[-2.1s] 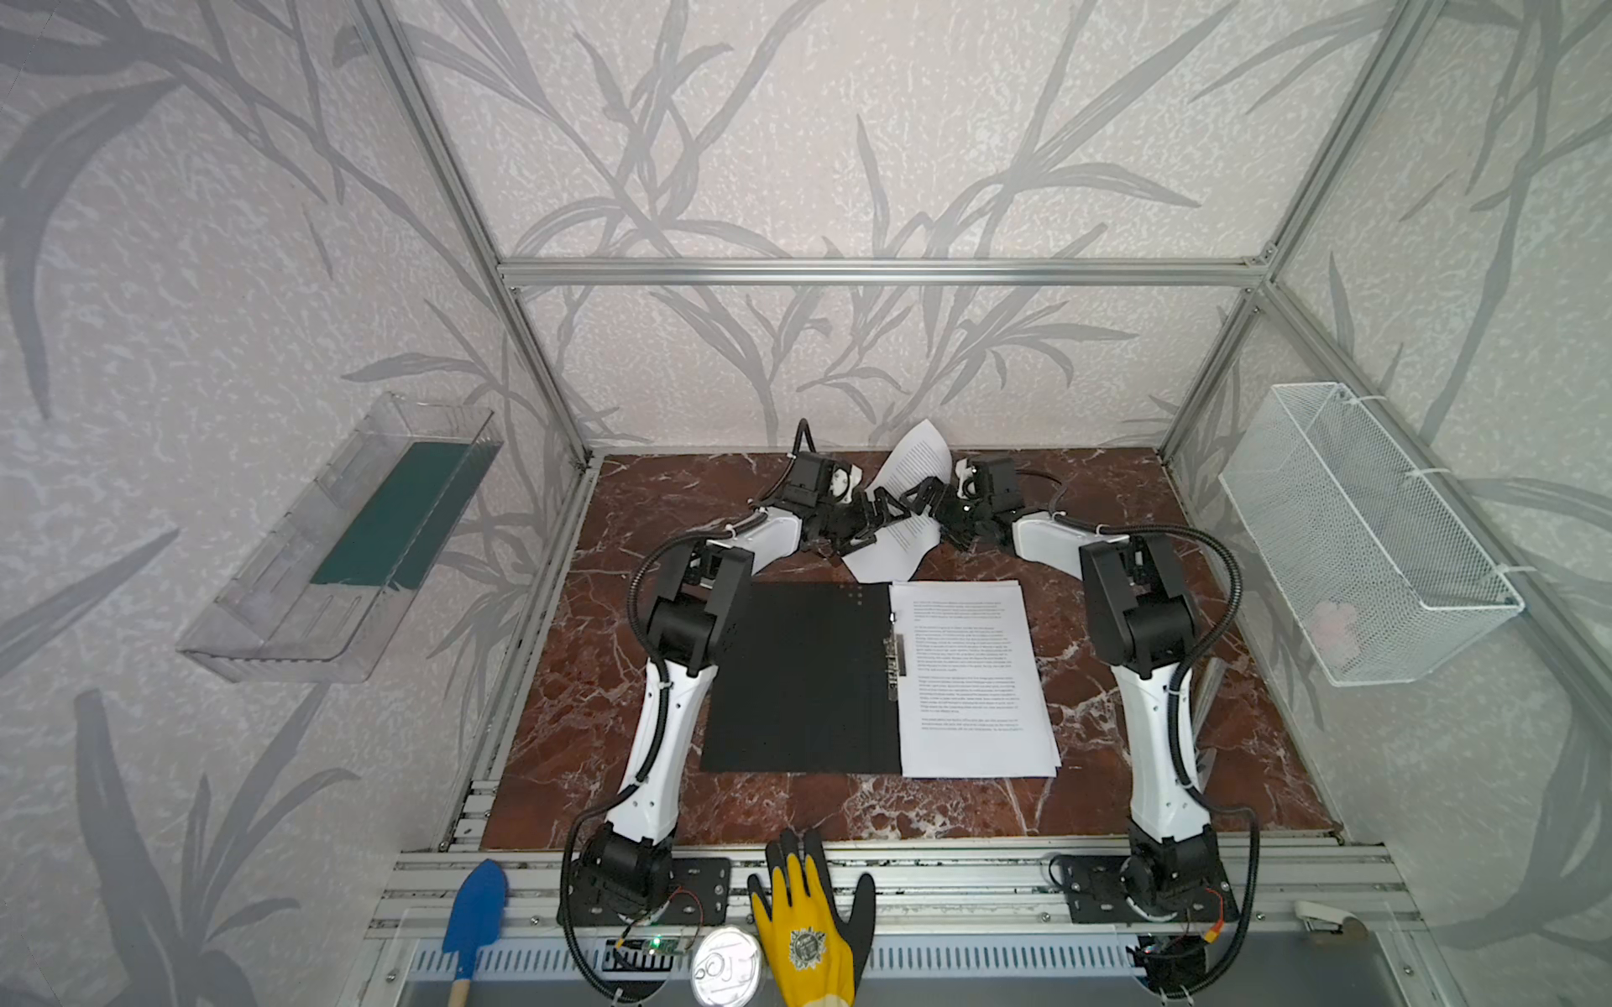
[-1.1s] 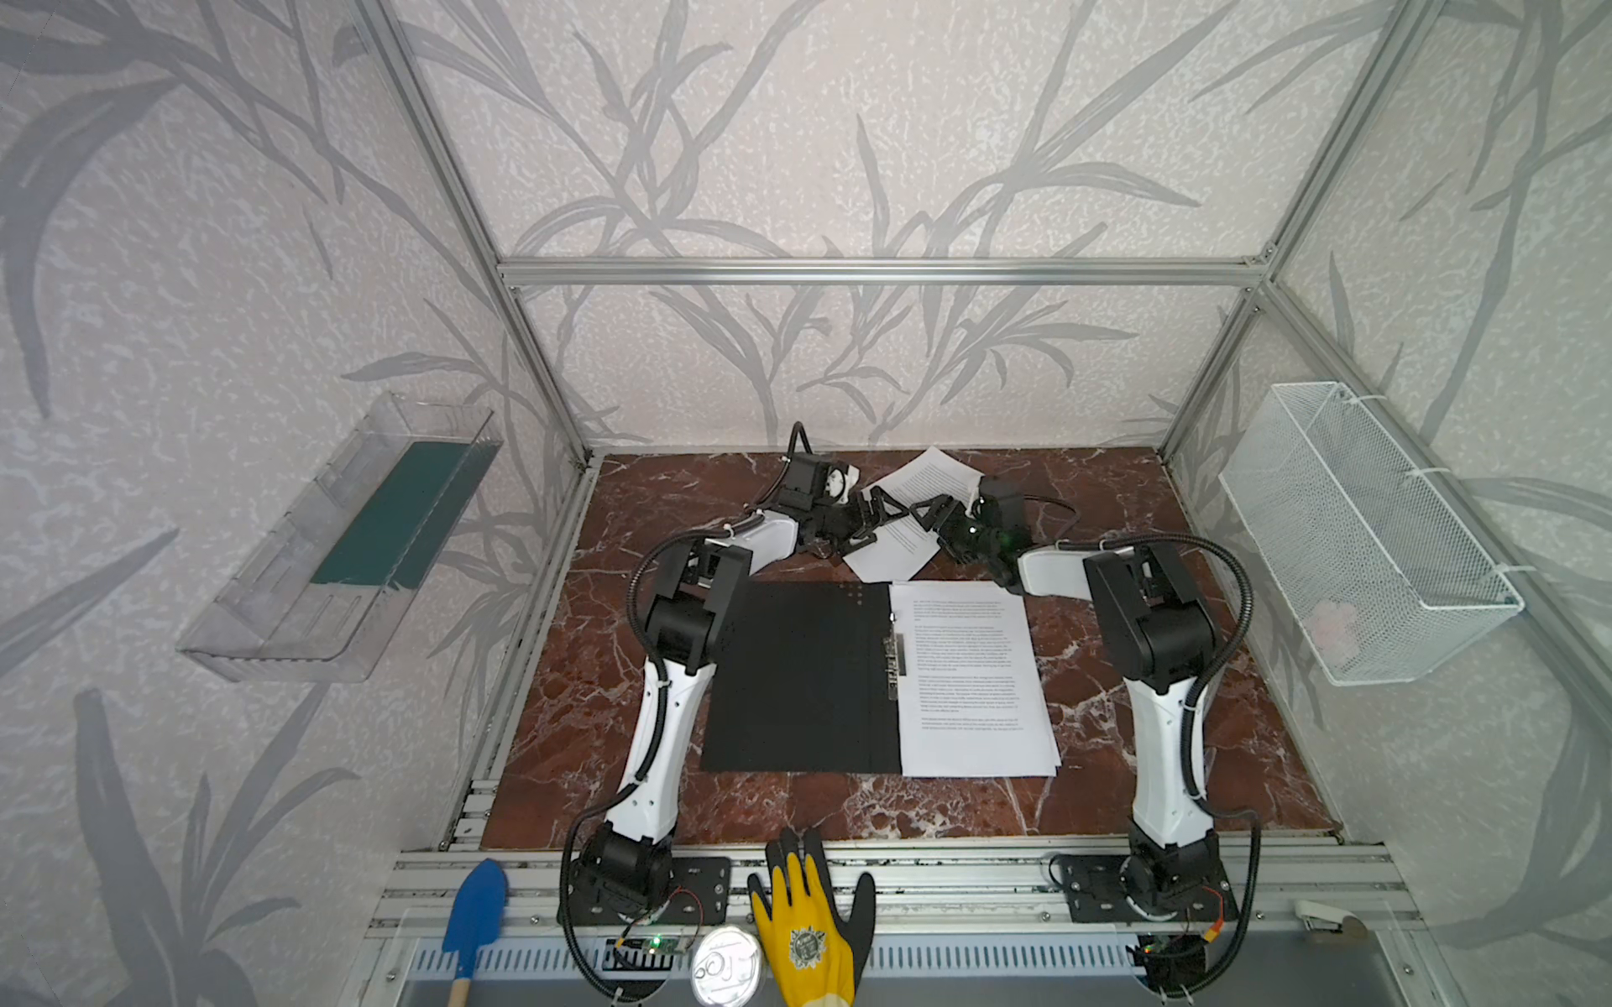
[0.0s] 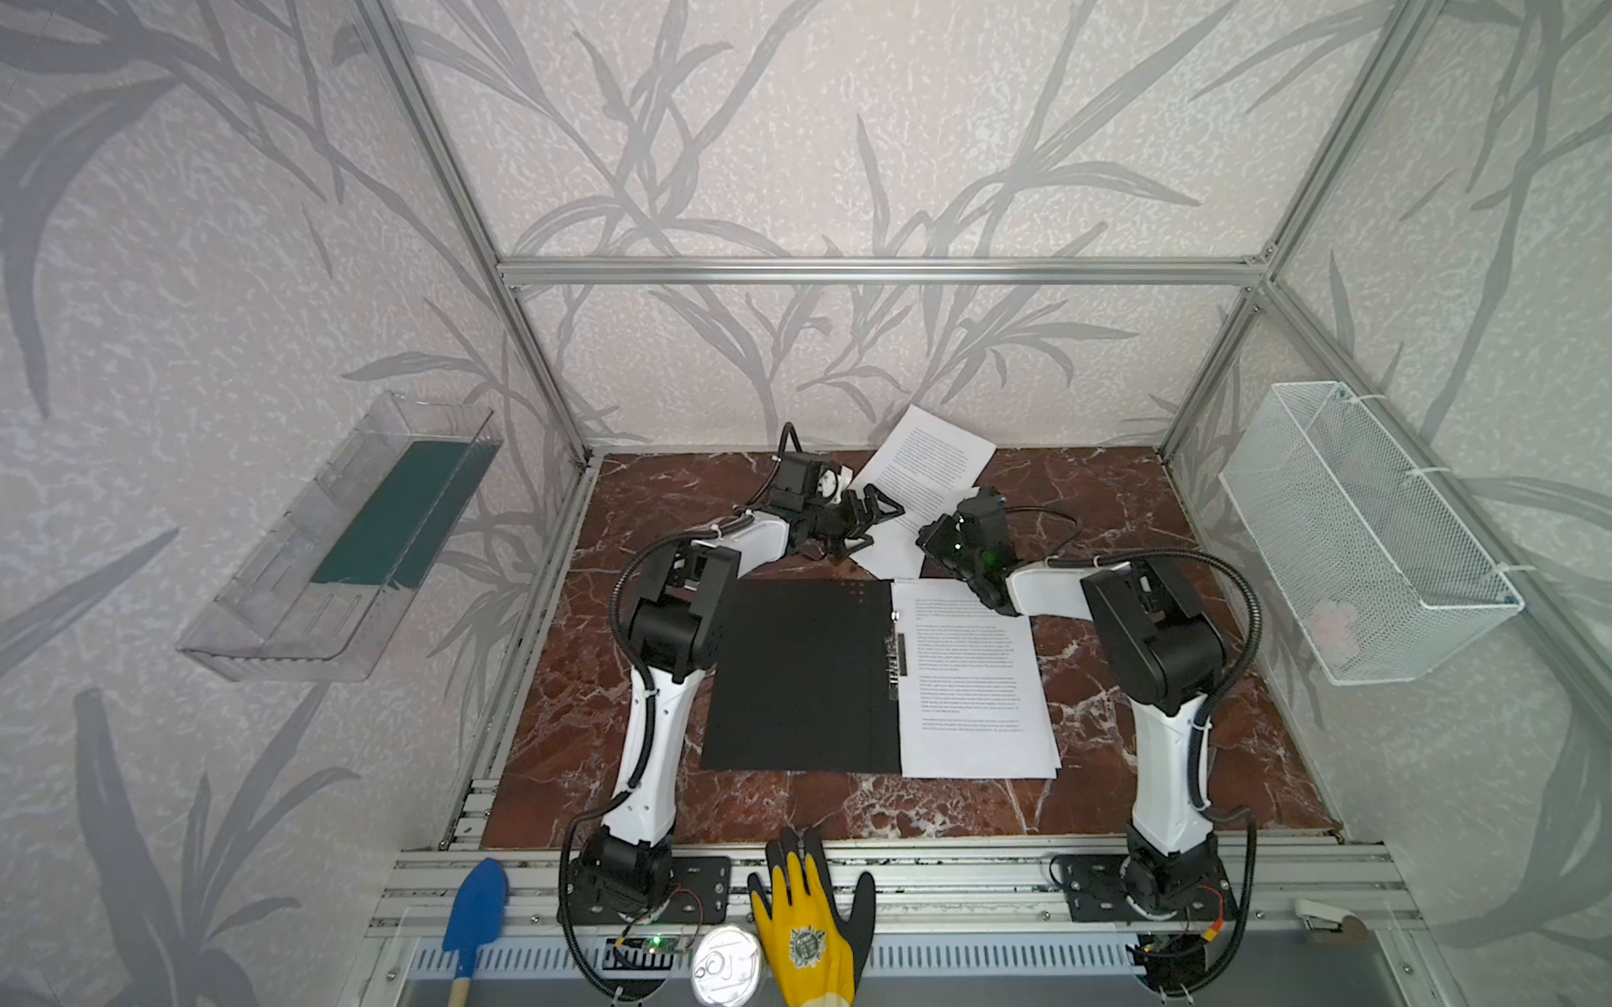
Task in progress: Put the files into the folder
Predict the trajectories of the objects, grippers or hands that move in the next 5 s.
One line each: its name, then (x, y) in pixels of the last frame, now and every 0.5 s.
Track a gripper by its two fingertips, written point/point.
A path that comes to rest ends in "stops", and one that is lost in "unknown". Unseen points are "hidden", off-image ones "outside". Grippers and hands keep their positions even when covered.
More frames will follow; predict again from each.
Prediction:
printed white paper sheet: (912, 491) (920, 473) (895, 510) (937, 616) (964, 668) (967, 675) (967, 676) (967, 677) (970, 683) stops
robot's left gripper: (875, 537)/(904, 509) (853, 475)/(891, 458) (795, 530)/(841, 518) (781, 600)/(835, 598) (772, 679)/(835, 697) stops
robot's right gripper: (923, 528)/(924, 529) (942, 446)/(943, 447) (885, 510)/(886, 509) (981, 640)/(982, 640) (1019, 696)/(1021, 696) (1020, 702)/(1022, 701) (1007, 698)/(1010, 698) (1006, 705)/(1008, 704) (991, 702)/(1041, 691) (950, 690)/(994, 673) (897, 685)/(930, 673)

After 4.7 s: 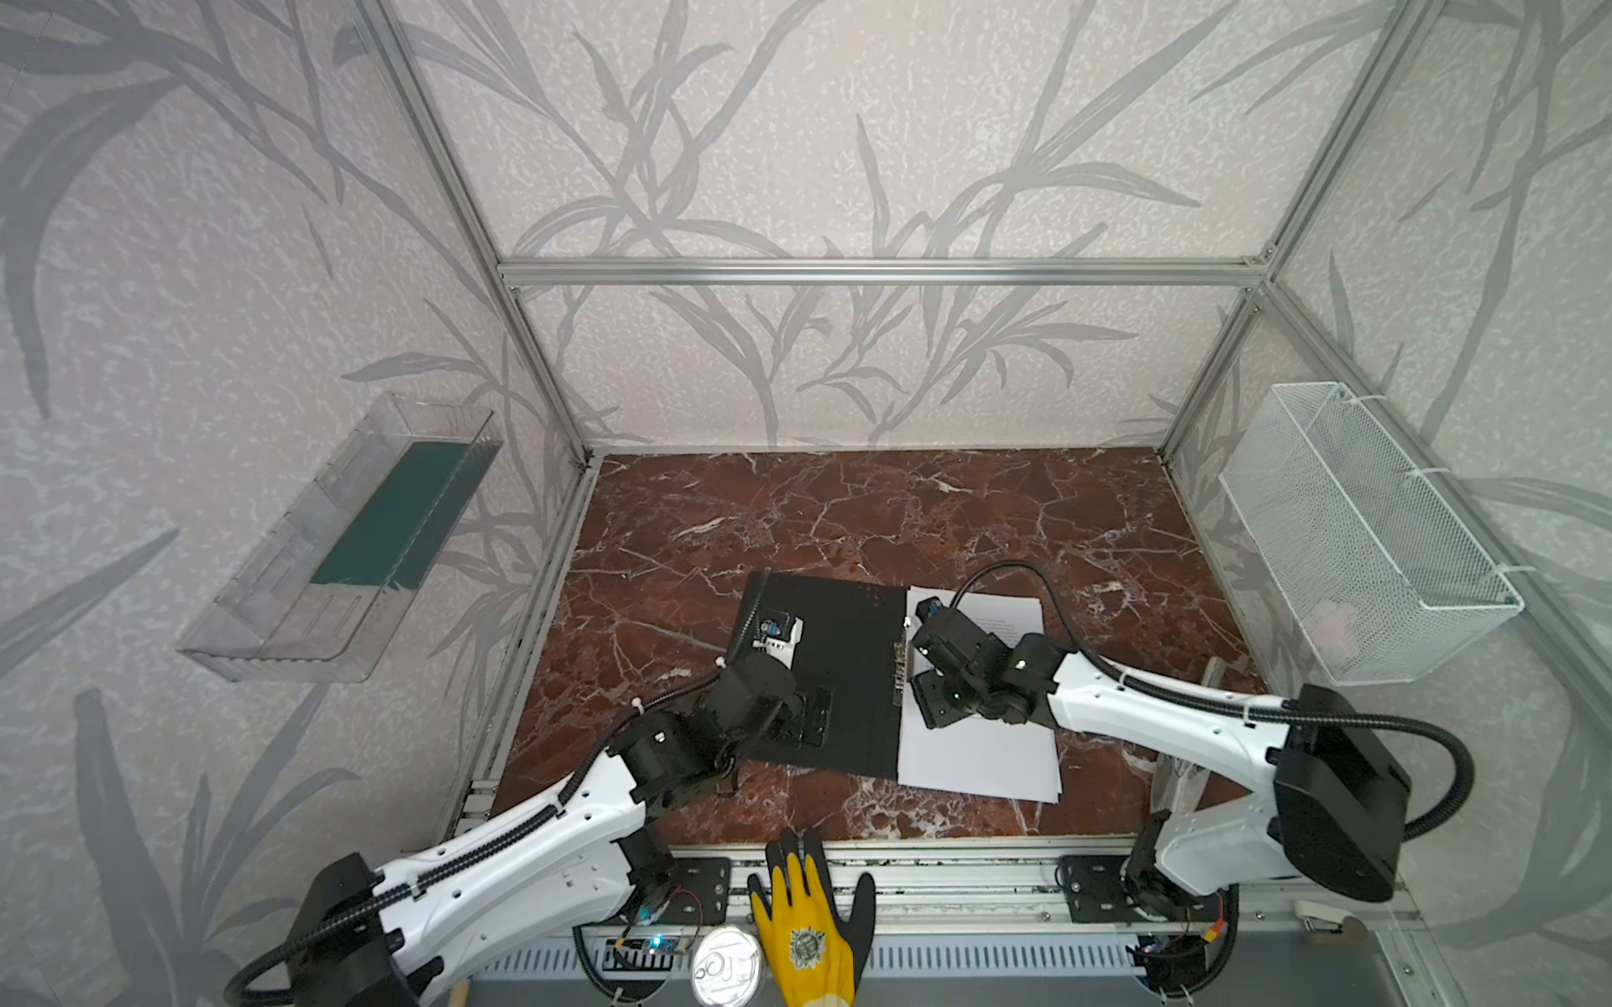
printed white paper sheet: (975, 692) (975, 692) (976, 690) (981, 674) (987, 656) stops
stack of printed pages: (975, 692) (975, 692) (976, 690) (981, 674) (987, 656) stops
robot's left gripper: (771, 671)/(835, 691) (771, 670)/(834, 689) (771, 669)/(835, 689) (771, 669)/(835, 688) (772, 669)/(836, 688) (779, 671)/(842, 691) (792, 681)/(851, 688) (806, 680)/(856, 667) stops
robot's right gripper: (918, 696)/(957, 680) (891, 673)/(920, 664) (903, 672)/(920, 668) (908, 669)/(916, 667) (919, 647)/(926, 645) (932, 638)/(943, 635) (903, 614)/(929, 611) (915, 615)/(931, 626) (910, 614)/(923, 629) stops

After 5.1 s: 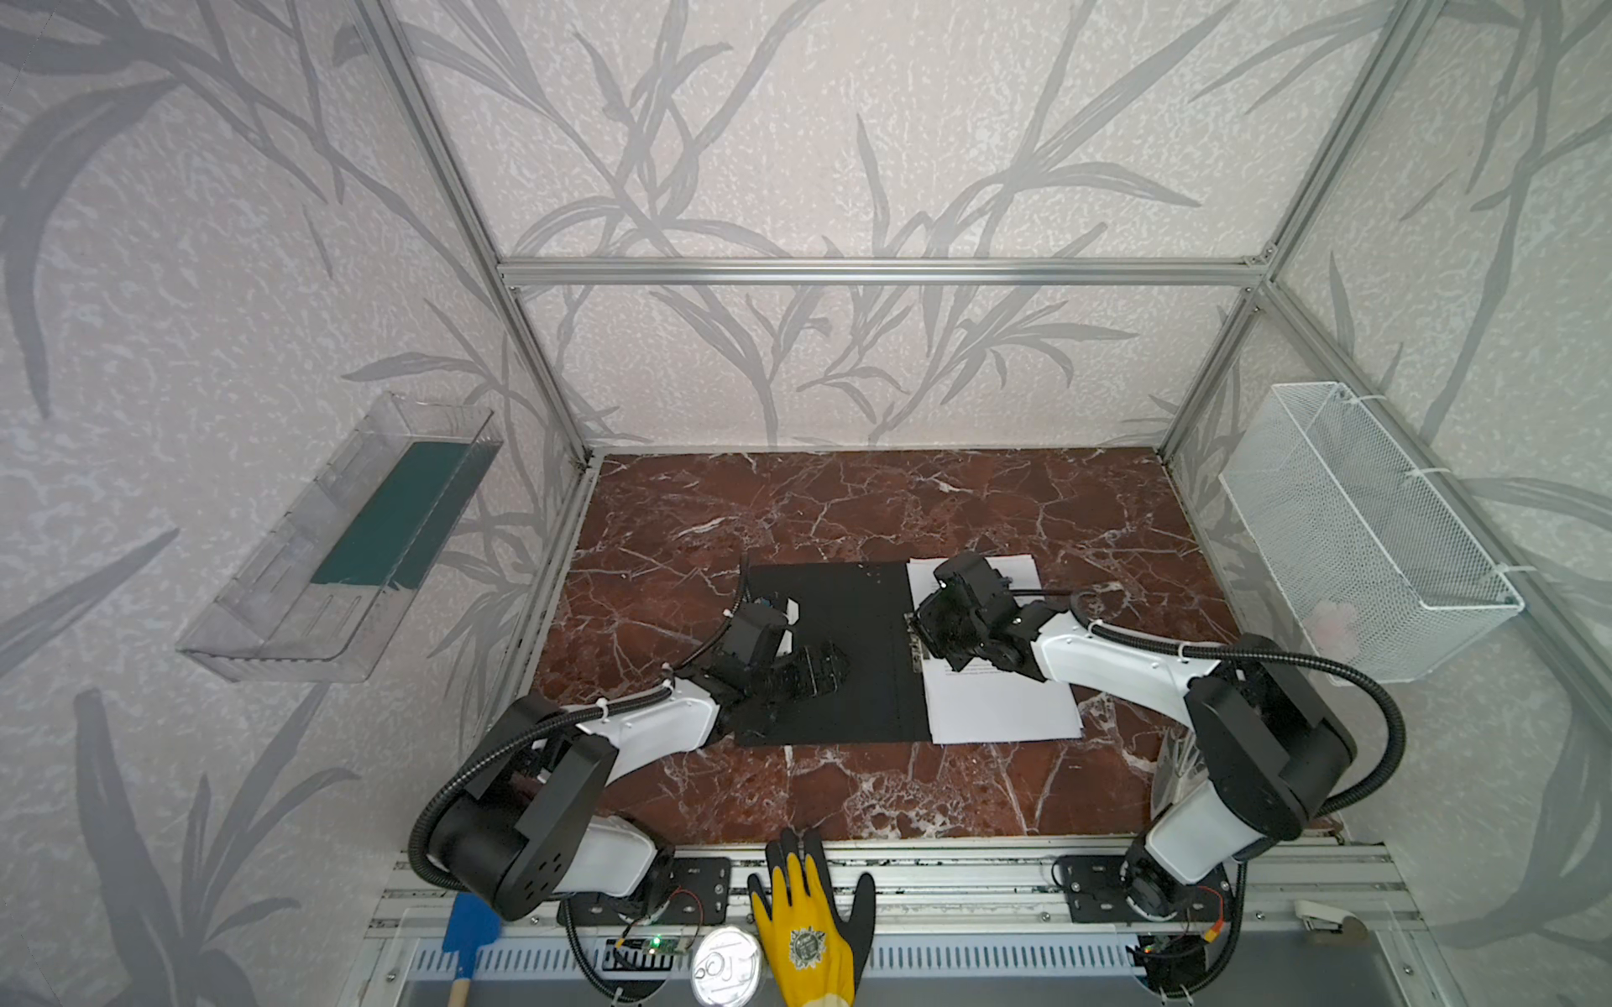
robot's left gripper: (803, 679)/(851, 664) (803, 679)/(851, 664) (804, 679)/(852, 665) (804, 680)/(852, 665) (804, 680)/(852, 665) (803, 679)/(852, 665) (805, 673)/(854, 658) (803, 664)/(852, 648) (800, 658)/(849, 641) stops
robot's right gripper: (914, 620)/(920, 628) (915, 620)/(920, 628) (916, 615)/(921, 623) (916, 619)/(921, 627) (915, 622)/(920, 630) (914, 626)/(916, 630) (924, 653)/(925, 654) stops

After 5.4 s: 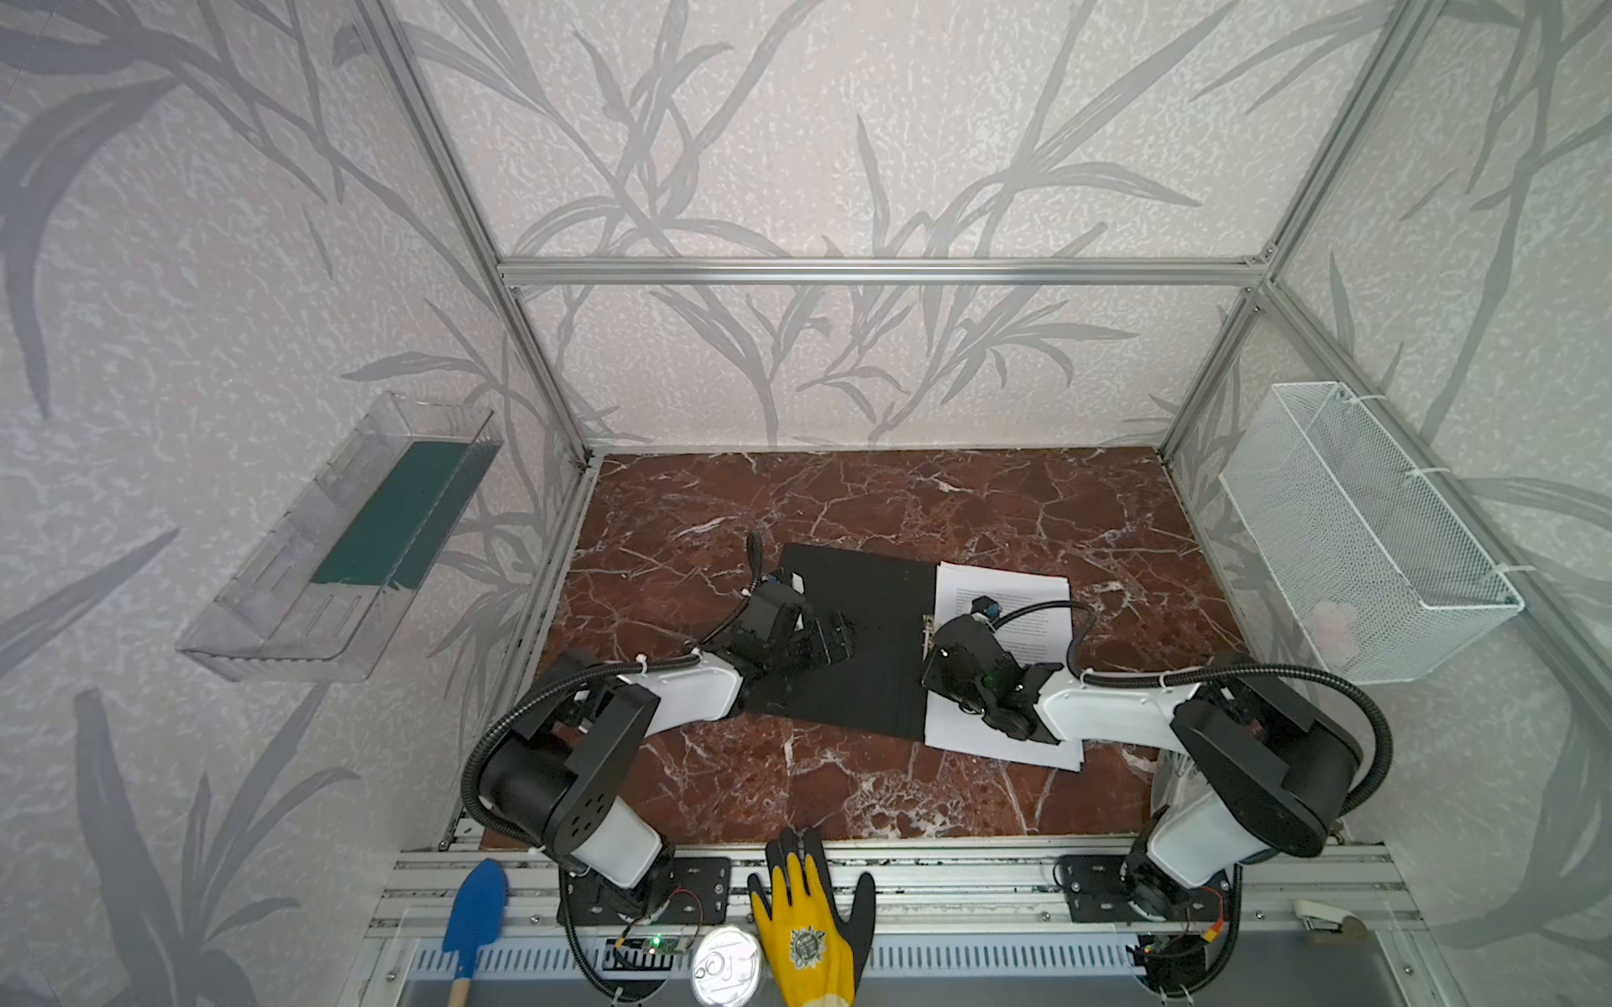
black clip folder: (917, 650) (917, 650) (917, 650) (917, 650) (918, 645) (924, 641) (938, 642) (952, 642) (962, 645) (968, 654) (970, 665)
stack of printed pages: (1003, 662) (1003, 662) (1003, 662) (1003, 662) (1003, 658) (1010, 654) (998, 655) (981, 655) (974, 662) stops
robot's left gripper: (803, 651)/(852, 634) (801, 653)/(851, 637) (780, 654)/(831, 640) (734, 632)/(787, 609) (752, 620)/(798, 597) (771, 607)/(804, 580) (807, 558)/(841, 540) (910, 622)/(958, 622) (929, 630)/(983, 636) (984, 655)/(1036, 669) (876, 648)/(924, 643)
robot's right gripper: (931, 662)/(932, 663) (931, 668)/(954, 678) (988, 615)/(1039, 632) (1040, 650)/(1094, 678) (1034, 651)/(1083, 682) (1030, 633)/(1073, 661) (1036, 634)/(1081, 663) (974, 620)/(1010, 646) (1039, 580)/(1086, 610) (1092, 620)/(1130, 666) (1039, 631)/(1078, 669)

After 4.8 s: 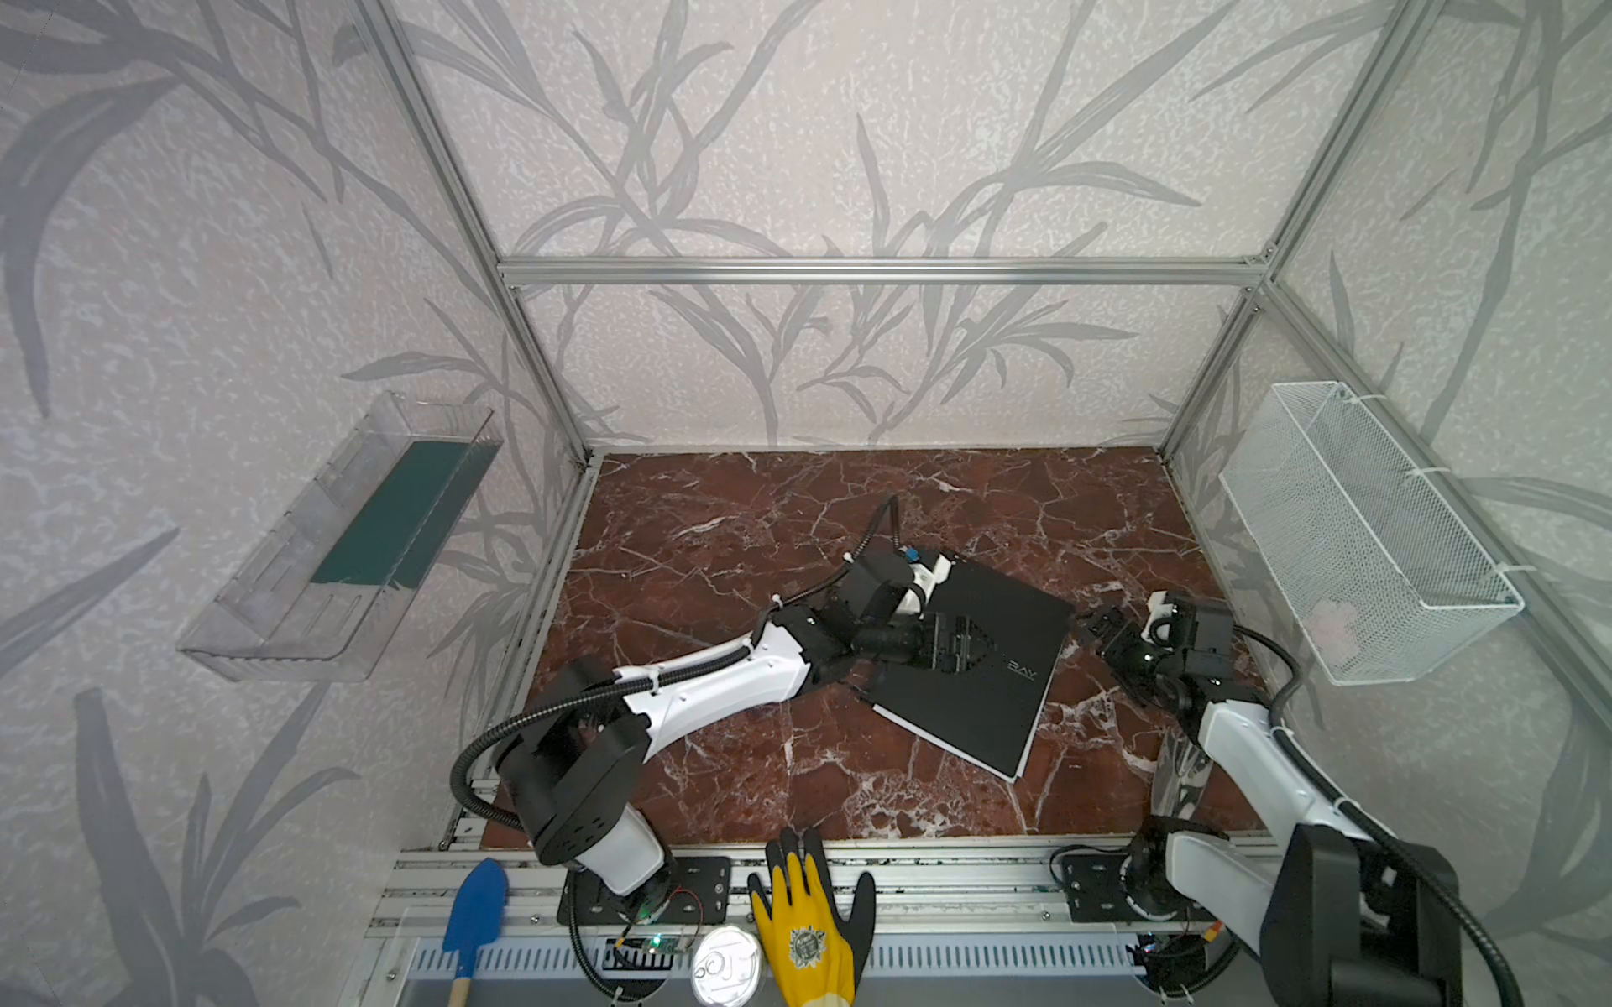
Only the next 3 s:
black clip folder: (970, 665) (965, 662) (942, 647) stops
robot's left gripper: (940, 640)/(991, 646) (821, 635)/(868, 622) (688, 608)/(745, 583) (588, 647)/(644, 605) (586, 638)/(645, 605) (601, 631)/(662, 608) (626, 585)/(687, 573)
robot's right gripper: (1069, 620)/(1106, 662) (1004, 606)/(1043, 640) (1024, 565)/(1072, 592) (1087, 606)/(1150, 625) (1064, 596)/(1123, 605) (1043, 591)/(1104, 588) (1042, 580)/(1103, 577)

